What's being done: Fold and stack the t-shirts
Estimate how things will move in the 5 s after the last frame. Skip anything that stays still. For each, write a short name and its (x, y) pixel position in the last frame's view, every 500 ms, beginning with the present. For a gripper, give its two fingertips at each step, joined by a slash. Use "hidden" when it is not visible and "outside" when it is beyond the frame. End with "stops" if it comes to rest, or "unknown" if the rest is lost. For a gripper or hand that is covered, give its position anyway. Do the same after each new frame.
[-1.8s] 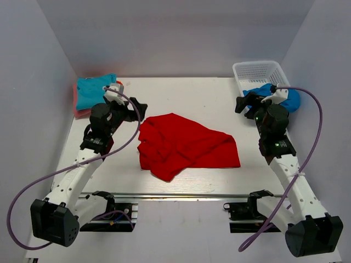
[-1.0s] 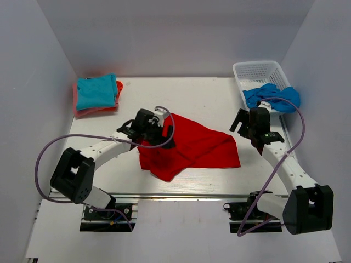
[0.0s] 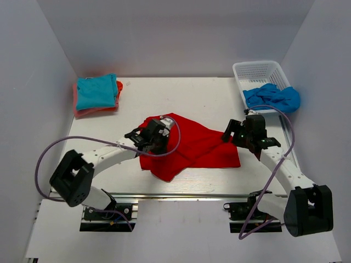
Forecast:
red t-shirt: (184, 147) (183, 146) (183, 139) (182, 125) (184, 96) (187, 82) (188, 93) (194, 123) (191, 127) (190, 130) (189, 131)
robot's left gripper: (167, 152)/(167, 152) (159, 127)/(159, 127) (143, 116)/(143, 116) (130, 92)/(130, 92) (104, 61)/(104, 61) (94, 54)/(94, 54) (62, 63)/(62, 63) (100, 84)/(100, 84) (119, 119)/(122, 118) (120, 105)/(137, 103) (145, 123)/(159, 124)
robot's right gripper: (222, 137)/(235, 141) (215, 142)/(226, 145) (219, 133)/(219, 133) (224, 103)/(224, 103) (245, 69)/(245, 69) (261, 49)/(261, 49) (284, 63)/(284, 63) (262, 74)/(262, 74) (226, 100)/(226, 100) (217, 93)/(233, 94) (208, 131)/(222, 133)

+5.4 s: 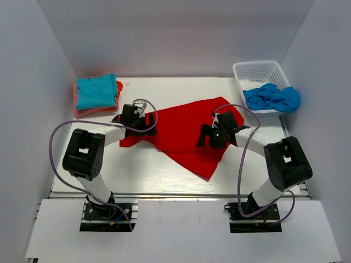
red t-shirt: (189, 133) (171, 149) (170, 149) (167, 149) (167, 149) (167, 149) (168, 149) (168, 150) (168, 150) (172, 143) (188, 117)
robot's left gripper: (142, 133)/(156, 133) (122, 145)/(138, 141) (161, 125)/(177, 128) (204, 137)/(217, 148) (202, 143)/(213, 153) (209, 150)/(209, 150) (204, 148)/(204, 148) (173, 123)/(173, 123) (157, 119)/(157, 119) (148, 111)/(148, 111) (130, 78)/(130, 78)
robot's right gripper: (197, 146)/(210, 147) (181, 167)/(192, 164) (210, 130)/(226, 133) (244, 141)/(259, 150) (244, 139)/(259, 149) (242, 139)/(257, 149) (235, 138)/(250, 145) (223, 138)/(236, 142) (220, 130)/(230, 132) (225, 123)/(225, 123) (250, 81)/(250, 81)

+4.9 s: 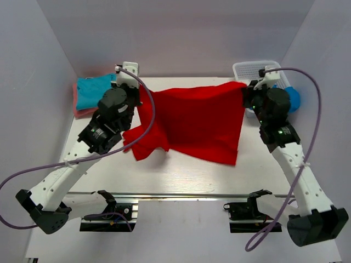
red t-shirt: (188, 122) (191, 103) (189, 121) (191, 163) (196, 172) (192, 160) (188, 151) (188, 151) (188, 151) (186, 146) (181, 136)
robot's left gripper: (134, 82)/(134, 82) (112, 69)/(112, 69) (40, 80)/(40, 80) (82, 70)/(82, 70) (158, 100)/(158, 100) (156, 95)/(156, 95) (153, 73)/(165, 84) (140, 79)/(156, 84) (144, 128)/(159, 130) (141, 118)/(156, 118) (138, 98)/(152, 100)
robot's right gripper: (243, 87)/(243, 87) (280, 65)/(280, 65) (333, 83)/(333, 83) (295, 84)/(295, 84) (234, 121)/(234, 121) (234, 111)/(234, 111) (234, 103)/(241, 103) (218, 102)/(235, 103) (219, 136)/(234, 138) (214, 132)/(229, 134) (212, 129)/(227, 130)

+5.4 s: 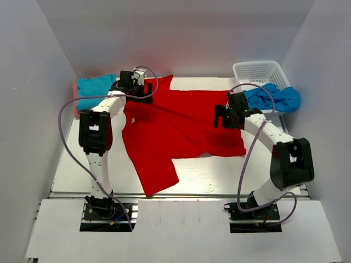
red t-shirt: (177, 128) (177, 128) (178, 131) (177, 132) (177, 133) (177, 132) (176, 133) (175, 134) (175, 136) (174, 134) (172, 128)
robot's left gripper: (139, 99)/(153, 101) (148, 120)/(161, 121) (146, 122)/(159, 122) (143, 121)/(157, 121) (143, 122)/(157, 122) (143, 122)/(156, 122) (142, 123)/(156, 123) (142, 121)/(155, 121) (140, 123)/(154, 123) (138, 125)/(152, 125) (137, 119)/(151, 120)
robot's right gripper: (215, 126)/(231, 127) (214, 146)/(229, 147) (216, 170)/(229, 173) (224, 173)/(236, 177) (228, 161)/(241, 164) (234, 151)/(234, 151) (230, 149)/(230, 149) (228, 152)/(241, 156) (221, 137)/(236, 139) (212, 115)/(225, 117) (205, 87)/(219, 85)

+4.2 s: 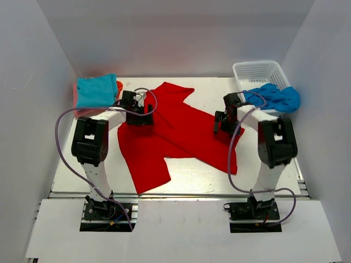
red t-shirt: (174, 136) (173, 131) (171, 126) (171, 124) (172, 128) (175, 138) (179, 145) (177, 141) stops
robot's left gripper: (139, 124)/(153, 124) (137, 124)/(152, 124) (136, 116)/(151, 116) (145, 155)/(159, 154) (146, 153)/(161, 154) (148, 141)/(163, 143) (164, 155)/(177, 160) (161, 157)/(175, 163) (159, 153)/(174, 158) (161, 149)/(176, 154) (160, 149)/(175, 154)
robot's right gripper: (216, 134)/(230, 137) (207, 97)/(220, 98) (205, 83)/(221, 80) (188, 144)/(200, 140) (183, 146)/(195, 143) (188, 181)/(198, 177) (208, 172)/(223, 172) (215, 159)/(219, 160) (218, 144)/(232, 146) (228, 162)/(241, 166) (230, 156)/(230, 156)

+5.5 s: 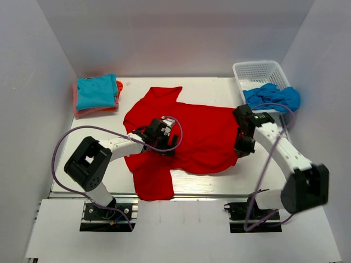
red t-shirt: (177, 140) (177, 140) (177, 140) (179, 136) (182, 130) (183, 129) (182, 129) (181, 129) (180, 129) (181, 130) (182, 133)
robot's left gripper: (159, 149)/(174, 154) (157, 149)/(172, 154) (156, 144)/(171, 150) (149, 151)/(165, 156) (144, 151)/(161, 155) (147, 124)/(164, 125) (142, 121)/(158, 121) (143, 116)/(158, 115) (142, 115)/(157, 113) stops
robot's right gripper: (239, 155)/(241, 156) (237, 152)/(253, 157) (219, 140)/(234, 144) (215, 122)/(229, 126) (216, 104)/(230, 107) (218, 129)/(233, 133) (209, 135)/(223, 138) (205, 135)/(220, 136) (200, 141)/(215, 142) (198, 144)/(212, 145) (194, 153)/(209, 154)

